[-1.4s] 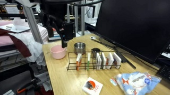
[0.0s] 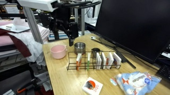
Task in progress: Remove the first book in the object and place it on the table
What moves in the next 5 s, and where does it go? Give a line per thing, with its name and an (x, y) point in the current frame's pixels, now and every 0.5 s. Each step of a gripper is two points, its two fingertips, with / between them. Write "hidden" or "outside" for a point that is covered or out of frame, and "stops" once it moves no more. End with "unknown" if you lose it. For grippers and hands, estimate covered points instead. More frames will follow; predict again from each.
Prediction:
white book with orange cover art: (79, 62) (79, 62) (79, 62) (79, 62) (79, 62) (79, 62) (79, 62) (79, 62) (81, 62) (83, 58) (82, 63)
gripper: (72, 45)/(58, 40) (72, 45)/(59, 40) (74, 48)/(61, 44) (76, 54)/(64, 50) (76, 54)/(65, 50) (81, 56)/(70, 53) (86, 58)/(76, 56) (86, 60)/(78, 59) (84, 60)/(82, 60) (86, 55)/(84, 54) (88, 49)/(86, 49)

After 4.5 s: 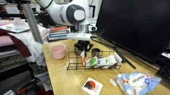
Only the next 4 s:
white book with orange cover art: (83, 58) (82, 63) (81, 68) (78, 71) (74, 73) (73, 74) stops
gripper: (86, 55)/(84, 55) (87, 49)/(86, 48) (88, 64)/(87, 63) (78, 72)/(77, 71) (76, 72)/(75, 71) (78, 75)/(73, 68) (80, 75)/(73, 66) stops

